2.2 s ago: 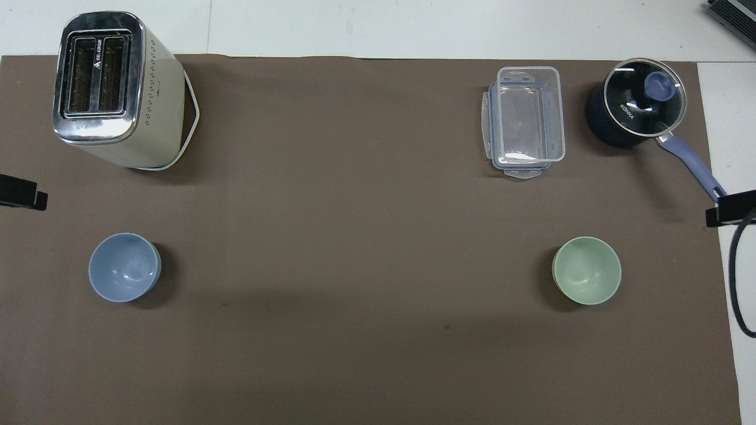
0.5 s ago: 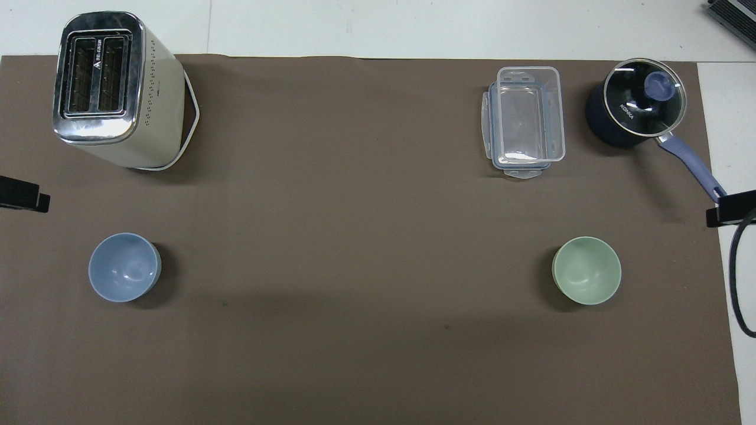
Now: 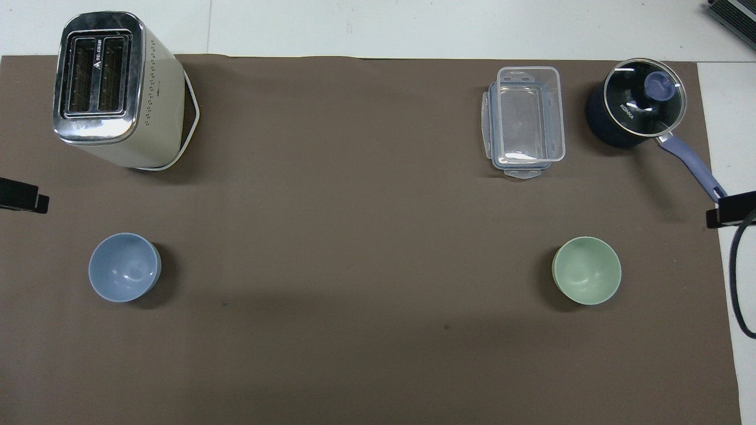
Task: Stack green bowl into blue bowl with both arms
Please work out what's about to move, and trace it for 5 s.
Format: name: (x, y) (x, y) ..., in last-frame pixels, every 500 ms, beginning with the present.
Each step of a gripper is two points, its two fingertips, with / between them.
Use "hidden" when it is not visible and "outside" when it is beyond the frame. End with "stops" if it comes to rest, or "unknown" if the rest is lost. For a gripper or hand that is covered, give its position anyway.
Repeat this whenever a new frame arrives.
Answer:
blue bowl: (124, 267) (124, 267) (124, 267) (124, 267) (124, 267) (124, 267) (124, 267) (125, 267) (129, 266) (162, 258) (264, 253)
robot's left gripper: (38, 203)/outside (37, 206)/outside (41, 211)/outside (45, 228)/outside (54, 246)/(11, 240) (75, 260)/(40, 253) (95, 261)/(62, 256) (108, 261)/(94, 260) (108, 262)/(106, 261) (148, 252)/(146, 252) (250, 250)/(248, 250)

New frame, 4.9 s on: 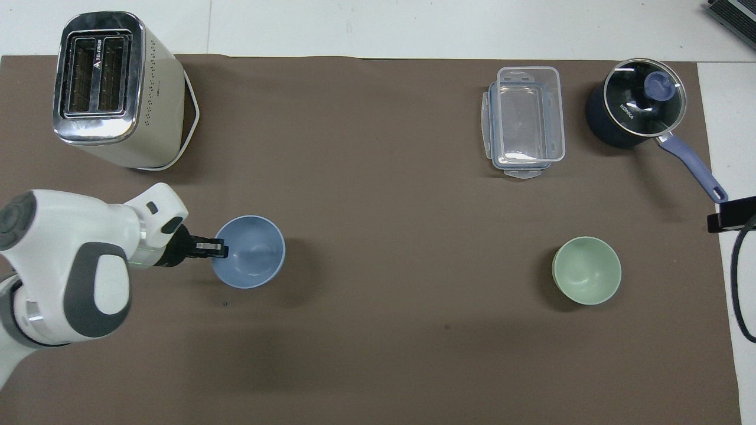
blue bowl: (249, 251) (334, 261) (376, 271) stops
green bowl: (587, 270) (587, 270) (587, 270) (587, 270) (587, 270) (587, 270) (587, 270) (587, 270) (587, 270) (588, 268) (586, 253)
robot's left gripper: (233, 249)/(231, 249) (317, 260)/(315, 260) (350, 268)/(348, 268) (357, 264)/(346, 264) (359, 253)/(325, 255) (290, 229)/(247, 230) (163, 207)/(109, 205) (41, 188)/outside (41, 186)/outside (41, 193)/outside (42, 197)/outside
robot's right gripper: outside/(715, 223) outside/(714, 223) outside/(714, 224) outside/(715, 224) outside/(709, 231) (723, 232)/(663, 233) (654, 242)/(606, 244) (636, 258)/(593, 263) (628, 261)/(589, 267) (612, 264)/(603, 265) (622, 246)/(620, 247)

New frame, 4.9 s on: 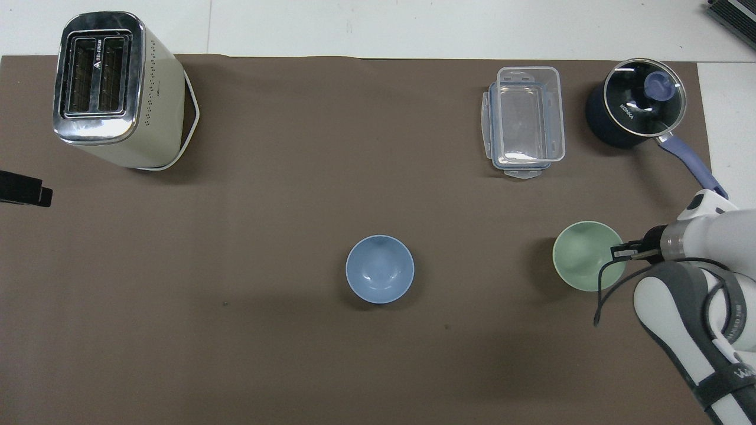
green bowl: (589, 256) (571, 237) (491, 244) (418, 256) (385, 265) stops
robot's left gripper: (41, 196)/outside (40, 200)/outside (40, 200)/outside (42, 203)/outside (44, 212)/outside stops
robot's right gripper: (618, 250)/(616, 251) (608, 230)/(606, 231) (533, 236)/(531, 236) (448, 255)/(446, 255) (418, 266)/(415, 266) (414, 274)/(412, 274) (412, 274)/(410, 274) (413, 266)/(411, 267) (413, 269)/(412, 269) (421, 268)/(404, 268) (450, 233)/(406, 231)

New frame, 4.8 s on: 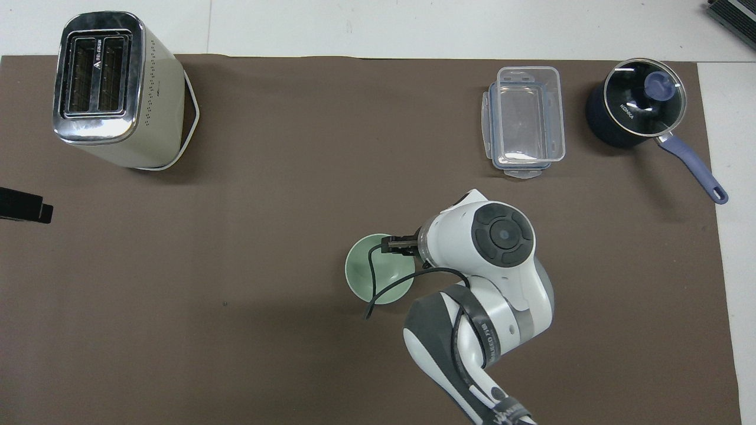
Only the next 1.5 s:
robot's right gripper: (433, 251)/(395, 250) (501, 211)/(454, 208) (609, 203)/(552, 197) (700, 199)/(636, 189)

